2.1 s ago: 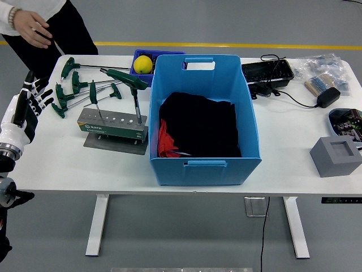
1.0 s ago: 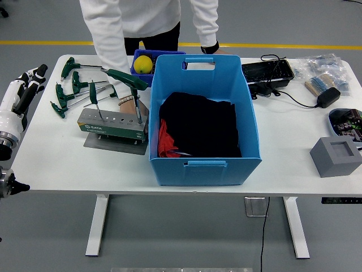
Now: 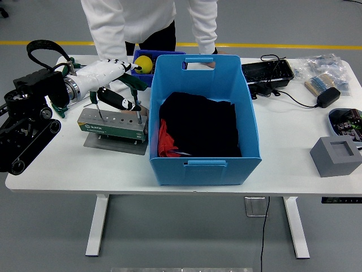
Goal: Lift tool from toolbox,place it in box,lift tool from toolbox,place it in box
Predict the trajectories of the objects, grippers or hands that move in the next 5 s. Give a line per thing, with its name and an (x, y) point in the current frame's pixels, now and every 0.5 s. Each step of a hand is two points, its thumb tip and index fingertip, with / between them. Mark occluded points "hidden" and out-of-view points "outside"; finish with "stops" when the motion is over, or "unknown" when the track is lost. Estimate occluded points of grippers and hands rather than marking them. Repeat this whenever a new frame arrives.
large green T-handle hex key: (131, 94) (131, 94) (131, 94) (131, 94) (131, 93) (134, 88) (135, 78) (137, 64) (144, 39) (181, 52) (188, 99)
white and black robot hand: (141, 108)/(141, 68) (141, 104)/(141, 74) (144, 108)/(137, 79) (144, 107)/(135, 81) (146, 105)/(135, 80) (150, 96)/(136, 73) (152, 80)/(135, 61) (155, 60)/(138, 41) (164, 29)/(147, 7) (201, 38)/(183, 16) (209, 89)/(193, 71)
human hand on the left: (122, 118)/(137, 128) (122, 118)/(137, 128) (122, 118)/(137, 128) (122, 118)/(137, 128) (122, 118)/(137, 128) (122, 118)/(137, 128) (121, 117)/(136, 127) (119, 116)/(132, 125) (99, 109)/(105, 115) (91, 110)/(103, 120) (92, 112)/(104, 121)

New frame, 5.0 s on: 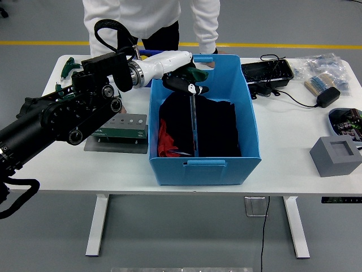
large green T-handle hex key: (188, 99) (188, 116) (188, 133) stops
white and black robot hand: (209, 89)/(193, 71) (214, 99)/(216, 71) (213, 90)/(218, 49) (166, 71)/(161, 31) (125, 116)/(119, 94) (112, 128)/(105, 111) (109, 128)/(98, 113) (106, 125)/(96, 111) (106, 126)/(95, 112) (106, 125)/(93, 110) (104, 120)/(90, 106)

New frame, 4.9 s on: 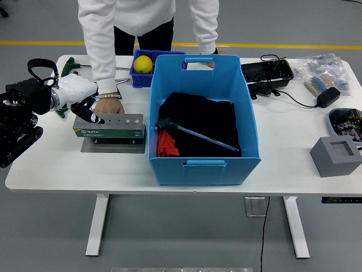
small green T-handle hex key: (92, 104) (94, 99) (99, 79) (115, 54) (156, 76) (180, 97) (192, 148) (189, 153) stops
white and black robot hand: (105, 122)/(89, 108) (103, 115)/(92, 100) (113, 89)/(94, 73) (130, 58)/(107, 42) (170, 82)/(150, 69) (189, 108)/(183, 90) (183, 116)/(178, 89) (150, 83)/(146, 64) (54, 58)/(62, 59) (28, 57)/(44, 62) (45, 72)/(65, 77)
human hand on the left: (89, 113)/(101, 121) (92, 113)/(102, 120) (84, 112)/(92, 115) (23, 50)/(37, 59) (18, 17)/(15, 19) outside outside outside outside outside outside
human hand on the right: (213, 67)/(230, 67) (213, 67)/(230, 67) (213, 67)/(230, 67) (213, 62)/(229, 65) (126, 32)/(134, 36) (51, 26)/(60, 29) outside outside outside outside outside

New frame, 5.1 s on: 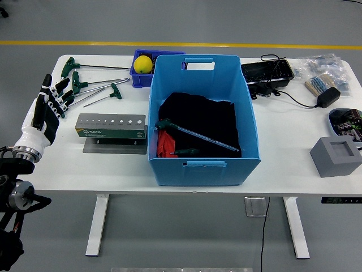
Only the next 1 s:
white and black robot hand: (49, 75)/(69, 80) (46, 74)/(67, 79) (43, 74)/(58, 76)

